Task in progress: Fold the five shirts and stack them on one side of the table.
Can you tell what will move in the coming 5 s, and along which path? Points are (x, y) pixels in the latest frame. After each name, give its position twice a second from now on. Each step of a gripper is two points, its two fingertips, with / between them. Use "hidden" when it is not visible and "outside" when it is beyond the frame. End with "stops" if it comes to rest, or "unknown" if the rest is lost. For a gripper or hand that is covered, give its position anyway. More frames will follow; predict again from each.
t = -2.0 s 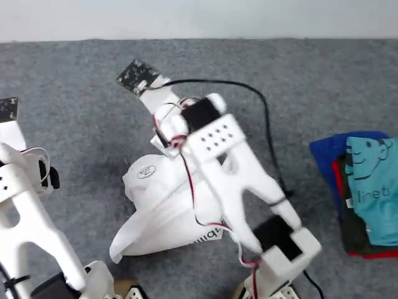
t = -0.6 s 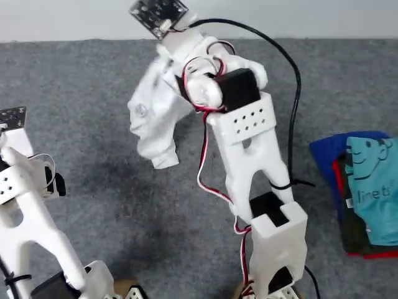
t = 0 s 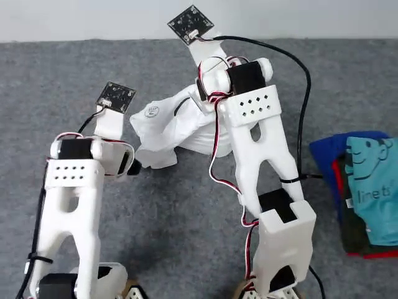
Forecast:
white printed T-shirt: (187, 126) (187, 126) (187, 126) (187, 128) (184, 131) (180, 146) (159, 184) (159, 185) (159, 182) (160, 179) (160, 176)
left gripper: (137, 173)/(122, 161) (144, 169)/(127, 158) (145, 164)/(133, 154) (147, 161)/(143, 158) (126, 149)/(121, 146) (92, 132)/(86, 130) (83, 140)/(78, 137) (91, 142)/(86, 140) (92, 140)/(87, 137) (93, 137)/(88, 135) (95, 135)/(89, 133)
right gripper: (205, 104)/(211, 100) (205, 104)/(211, 100) (205, 104)/(211, 100) (209, 109)/(215, 105) (216, 112)/(223, 109) (229, 103)/(236, 99) (234, 164)/(261, 143) (187, 215)/(206, 195) (172, 216)/(186, 200) (157, 216)/(167, 206) (142, 217)/(147, 211)

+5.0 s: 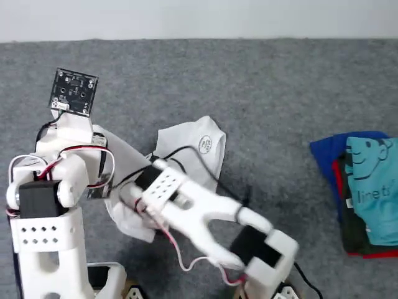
white printed T-shirt: (160, 176) (166, 171) (171, 169) (172, 171) (171, 173) (171, 172) (171, 173) (174, 167) (172, 171) (170, 173) (170, 174)
right gripper: (142, 217)/(147, 211) (176, 199)/(181, 192) (209, 197)/(215, 192) (208, 210)/(220, 198) (195, 212)/(210, 196) (200, 203)/(208, 194) (203, 201)/(209, 194) (206, 170)/(212, 164) (195, 184)/(208, 169) (178, 194)/(193, 175) (173, 192)/(186, 176)

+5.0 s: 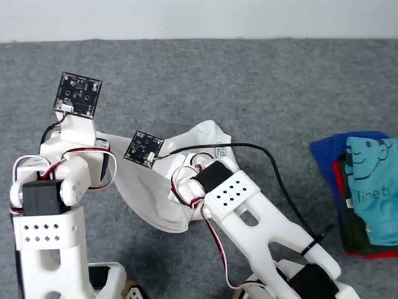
white printed T-shirt: (170, 174) (174, 158) (177, 143) (178, 125) (164, 102) (137, 114) (151, 123) (147, 134) (140, 142) (137, 145) (141, 146)
left gripper: (97, 138)/(91, 136) (98, 121)/(92, 119) (99, 104)/(93, 102) (97, 80)/(92, 77) (89, 35)/(83, 32) (98, 47)/(92, 44) (145, 92)/(140, 89) (133, 157)/(127, 154) (108, 196)/(102, 192) (96, 202)/(91, 199) (95, 202)/(90, 198)
right gripper: (173, 192)/(186, 176) (202, 141)/(213, 129) (231, 90)/(240, 82) (261, 43)/(269, 38) (283, 22)/(298, 15) (268, 30)/(286, 22) (243, 79)/(265, 72) (240, 91)/(263, 85) (218, 110)/(237, 102) (192, 126)/(206, 118) (186, 127)/(196, 121)

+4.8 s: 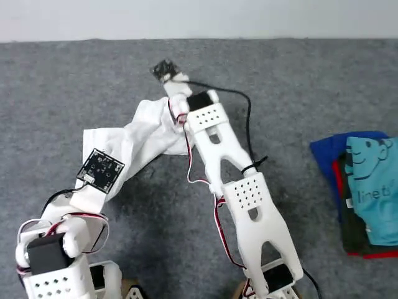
white printed T-shirt: (137, 145) (146, 147) (155, 150) (164, 156) (171, 172) (171, 173) (171, 173) (171, 172) (172, 164) (174, 166) (185, 170)
left gripper: (95, 202)/(90, 198) (95, 202)/(90, 198) (95, 202)/(90, 198) (95, 202)/(90, 198) (94, 202)/(89, 198) (94, 202)/(89, 198) (93, 201)/(88, 197) (93, 201)/(88, 197) (93, 201)/(88, 197) (90, 197)/(85, 193) (79, 178)/(74, 175)
right gripper: (182, 130)/(193, 123) (192, 123)/(201, 118) (202, 117)/(210, 113) (214, 130)/(221, 126) (222, 193)/(233, 185) (197, 158)/(215, 146) (169, 144)/(184, 134) (165, 136)/(174, 130) (172, 110)/(178, 106) (188, 117)/(195, 113) (240, 138)/(248, 133)

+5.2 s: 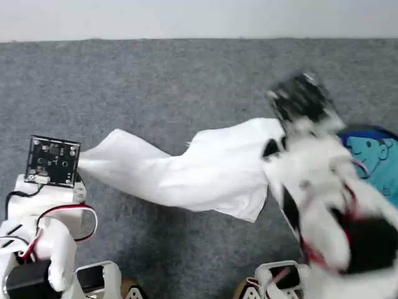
white printed T-shirt: (193, 169) (198, 179) (204, 189) (192, 198) (159, 206) (161, 203) (163, 201) (165, 198) (178, 155) (186, 135) (188, 151)
left gripper: (72, 166)/(67, 164) (54, 158)/(47, 156) (36, 150)/(28, 147) (29, 137)/(20, 134) (80, 121)/(73, 118) (99, 127)/(93, 124) (119, 133)/(113, 129) (135, 137)/(129, 134) (103, 115)/(97, 113) (43, 91)/(34, 88) (25, 87)/(16, 84)
right gripper: (269, 142)/(278, 136) (312, 143)/(321, 138) (355, 143)/(363, 139) (372, 125)/(386, 123) (283, 67)/(308, 65) (232, 91)/(250, 88) (181, 115)/(192, 112) (148, 128)/(154, 123) (201, 69)/(208, 64) (273, 70)/(286, 65) (307, 86)/(322, 82)

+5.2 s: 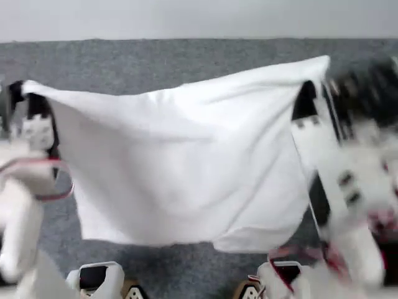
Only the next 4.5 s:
white printed T-shirt: (190, 159) (199, 148) (199, 150) (199, 158) (200, 170) (200, 180) (200, 185) (200, 185) (197, 186) (196, 186)
left gripper: (30, 89)/(22, 85) (90, 95)/(84, 93) (126, 91)/(120, 89) (124, 106)/(118, 103) (117, 131)/(112, 128) (111, 157)/(106, 153) (108, 189)/(103, 185) (103, 183)/(97, 178) (86, 164)/(77, 158) (84, 166)/(74, 159)
right gripper: (308, 83)/(322, 80) (266, 73)/(274, 70) (254, 71)/(262, 68) (257, 96)/(265, 92) (264, 134)/(271, 130) (269, 173)/(276, 169) (268, 215)/(275, 211) (273, 202)/(289, 191) (268, 168)/(284, 161) (263, 158)/(275, 153)

